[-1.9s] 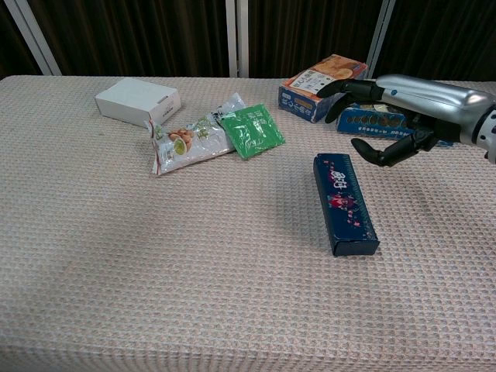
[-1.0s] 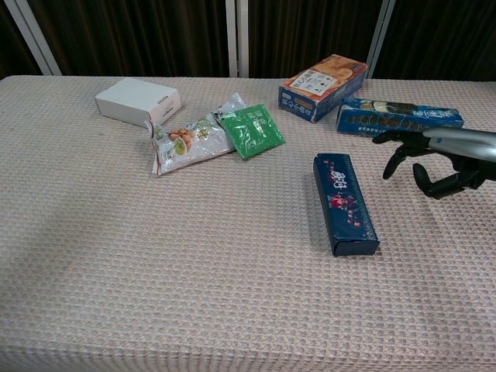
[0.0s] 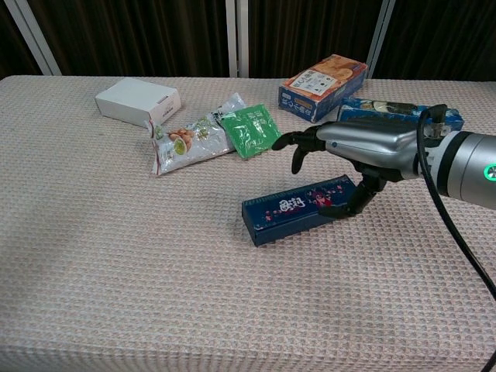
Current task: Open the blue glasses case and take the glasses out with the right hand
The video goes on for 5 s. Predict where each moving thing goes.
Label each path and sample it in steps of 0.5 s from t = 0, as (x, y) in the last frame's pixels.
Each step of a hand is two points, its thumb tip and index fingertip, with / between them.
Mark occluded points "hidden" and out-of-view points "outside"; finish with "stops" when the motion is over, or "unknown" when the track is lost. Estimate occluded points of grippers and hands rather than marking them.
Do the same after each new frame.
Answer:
blue glasses case: (301, 210) (301, 210) (301, 209) (296, 199) (292, 198) (291, 198) (302, 204) (295, 216) (293, 219) (334, 219) (352, 222)
wire-frame glasses: hidden hidden hidden (304, 204) (304, 204) (304, 204) (306, 211) (297, 225) (295, 229) (314, 210) (329, 202)
right robot hand: (320, 212)/(295, 172) (337, 212)/(314, 179) (335, 199)/(316, 182) (307, 168)/(293, 153) (341, 153)/(314, 158) (376, 170)/(343, 181) (380, 194)/(348, 205) (326, 193)/(293, 207) (260, 208)/(240, 222) (301, 163)/(287, 178) (356, 162)/(336, 157)

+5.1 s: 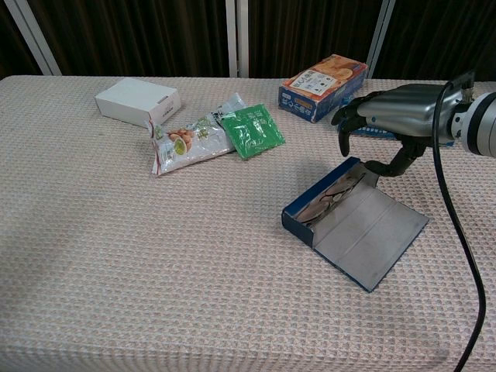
blue glasses case: (353, 222) (353, 222) (353, 222) (354, 223) (351, 216) (330, 181) (312, 151) (307, 164) (305, 168) stops
wire-frame glasses: (331, 202) (331, 202) (331, 202) (331, 202) (328, 195) (312, 160) (307, 146) (326, 192) stops
right robot hand: (367, 164)/(345, 155) (338, 187)/(316, 171) (337, 184)/(317, 174) (337, 187)/(320, 178) (332, 177)/(323, 174) (321, 142)/(312, 135) (308, 112)/(301, 105) (304, 126)/(295, 109) (311, 143)/(291, 91) (331, 181)/(316, 163) (331, 192)/(323, 182)

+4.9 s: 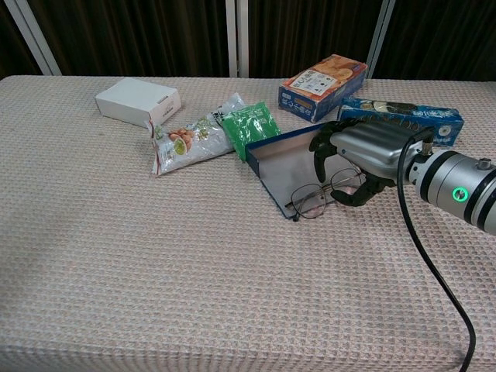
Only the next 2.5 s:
wire-frame glasses: (327, 194) (327, 194) (322, 187) (257, 208) (216, 239) (216, 239)
right robot hand: (332, 193)/(322, 181) (327, 190)/(326, 186) (325, 184)/(326, 181) (260, 206)/(260, 201) (223, 222)/(194, 177) outside

